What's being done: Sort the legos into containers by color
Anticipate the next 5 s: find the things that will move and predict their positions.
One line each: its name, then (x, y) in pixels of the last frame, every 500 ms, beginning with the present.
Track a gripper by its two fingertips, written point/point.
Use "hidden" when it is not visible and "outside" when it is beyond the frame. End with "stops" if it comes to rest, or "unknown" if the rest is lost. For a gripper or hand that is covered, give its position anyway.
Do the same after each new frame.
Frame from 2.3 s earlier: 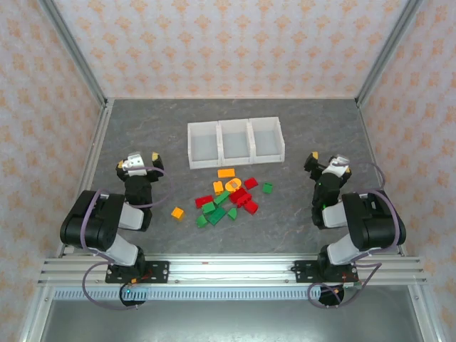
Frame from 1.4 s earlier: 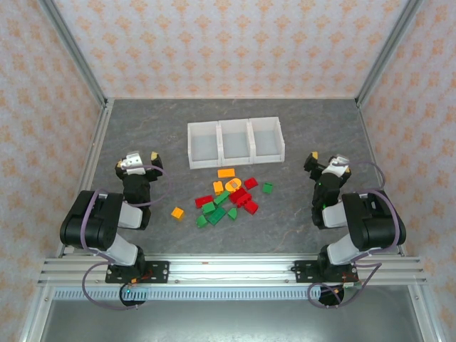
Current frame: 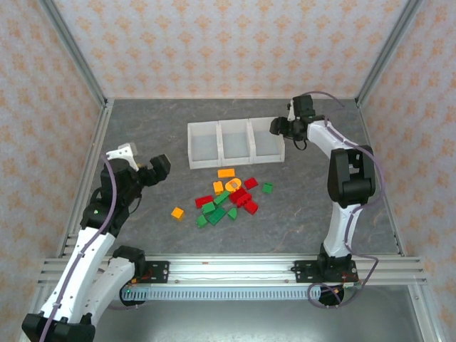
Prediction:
white three-compartment tray: (236, 143) (235, 143) (235, 143) (235, 154) (231, 163) stops
red brick: (250, 207) (250, 207) (250, 207) (252, 209) (256, 213) stops
red brick: (237, 194) (237, 194) (237, 194) (239, 198) (241, 203) stops
short red brick: (251, 183) (251, 183) (251, 183) (251, 185) (250, 192) stops
long orange brick: (226, 173) (226, 173) (226, 173) (225, 181) (223, 189) stops
small orange brick: (218, 187) (218, 187) (218, 187) (217, 190) (216, 195) stops
rounded orange printed brick: (233, 185) (233, 185) (233, 185) (234, 188) (233, 195) stops
robot's left gripper: (140, 165)/(164, 157) (145, 174)/(168, 167) (147, 174)/(170, 168) (148, 175)/(171, 168) (143, 173)/(166, 166) (129, 175)/(152, 164) (115, 175)/(139, 164) (124, 174)/(148, 165) (122, 175)/(146, 166) (123, 175)/(147, 167) (127, 175)/(151, 167)
robot's right gripper: (274, 129)/(287, 133) (276, 136)/(284, 137) (277, 142)/(279, 142) (278, 157)/(280, 157) (271, 163)/(280, 165) (277, 157)/(294, 163) (266, 192)/(284, 197) (264, 194)/(280, 198) (262, 195)/(275, 198) (266, 195)/(273, 196) (263, 188)/(269, 188)

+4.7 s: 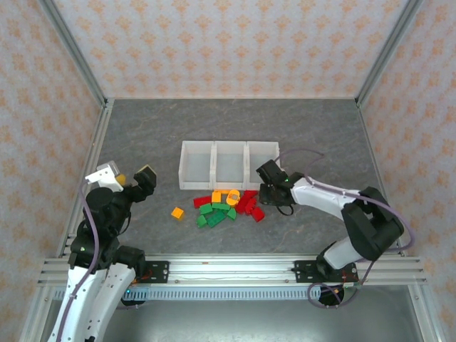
small red square brick: (251, 204) (251, 204) (251, 204) (251, 204) (251, 204) (251, 204) (250, 203) (246, 197) (237, 185) (227, 173) (228, 169)
robot's left gripper: (124, 175)/(148, 167) (130, 175)/(154, 168) (139, 173)/(162, 169) (151, 173)/(172, 171) (161, 176)/(181, 174) (165, 177)/(184, 176) (165, 176)/(184, 176) (163, 190)/(186, 188) (169, 208)/(190, 213) (173, 213)/(194, 221) (173, 214)/(194, 222)
robot's right gripper: (265, 197)/(271, 198) (259, 170)/(265, 170) (259, 166)/(269, 166) (251, 169)/(271, 169) (252, 216)/(273, 211) (253, 219)/(269, 215) (254, 220)/(265, 216) (255, 212)/(262, 210) (245, 190)/(252, 188) (223, 157)/(231, 156) (223, 163)/(242, 161)

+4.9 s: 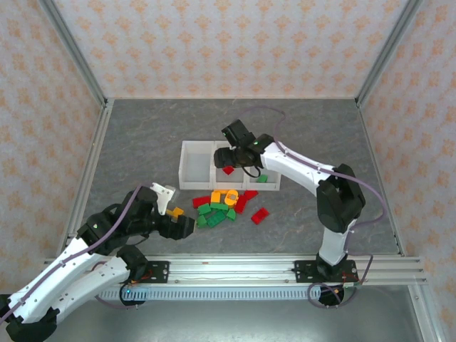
small red square brick: (228, 170) (230, 163) (231, 162) (231, 162) (231, 162) (231, 162) (231, 162) (231, 162) (231, 162) (237, 165) hidden
red brick: (260, 215) (260, 215) (260, 215) hidden hidden hidden hidden hidden hidden (228, 169) (227, 169)
robot's right gripper: (220, 161)/(237, 159) (243, 192)/(266, 190) (253, 210)/(275, 219) (252, 209)/(272, 222) (252, 212)/(269, 221) (259, 216)/(268, 219) (246, 194)/(253, 195) (227, 149)/(235, 149) (223, 154)/(230, 153) (223, 158)/(236, 156) (238, 166)/(255, 167)

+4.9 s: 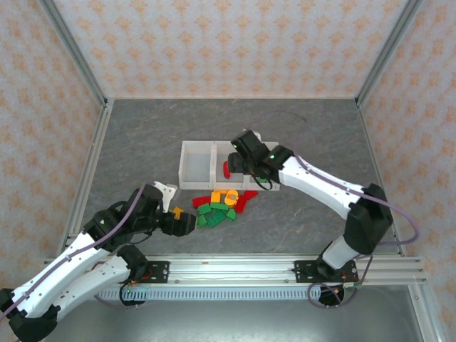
robot's right gripper: (234, 162)/(251, 162) (251, 194)/(268, 198) (242, 205)/(267, 208) (238, 205)/(263, 207) (235, 203)/(258, 205) (234, 202)/(254, 203) (254, 209)/(273, 209) (242, 203)/(264, 205) (232, 206)/(258, 208) (238, 204)/(257, 205) (242, 204)/(256, 204)

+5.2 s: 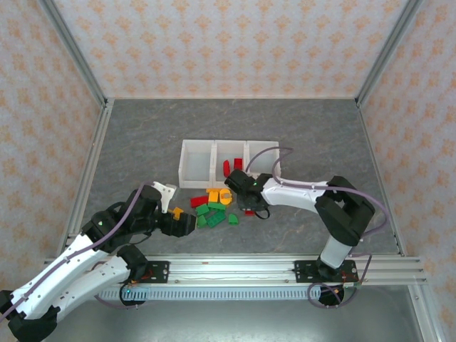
small red square brick: (238, 165) (238, 165) hidden (238, 165) (238, 165) (238, 165) (238, 165) (237, 162) (234, 155) stops
red brick: (249, 207) (247, 202) hidden (230, 165) (230, 165) (230, 165) (230, 165) (229, 163) (227, 157) stops
robot's right gripper: (247, 203)/(253, 203) (234, 180)/(240, 180) (225, 158)/(231, 158) (222, 158)/(238, 157) (233, 164)/(253, 165) (246, 187)/(266, 190) (247, 192)/(271, 195) (240, 185)/(263, 187) (236, 180)/(259, 179) (244, 193)/(266, 187) (242, 194)/(261, 187)

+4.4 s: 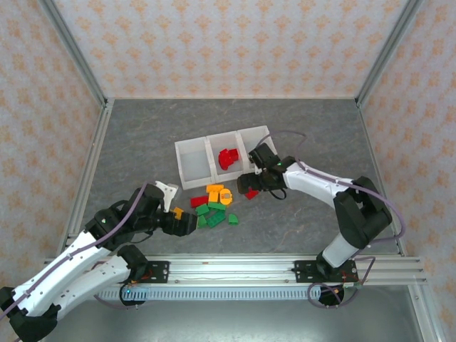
short red brick: (251, 192) (251, 193) (251, 193) (251, 193) hidden hidden hidden (217, 147) (219, 148) (221, 149) (223, 150)
robot's right gripper: (243, 187)/(266, 184) (242, 193)/(262, 186) (244, 195)/(262, 187) (245, 195)/(257, 189) (250, 192)/(259, 188) (243, 160)/(252, 158) (219, 141)/(227, 140) (211, 137)/(224, 136) (210, 145)/(232, 143) (222, 181)/(247, 177) (222, 224)/(245, 213)

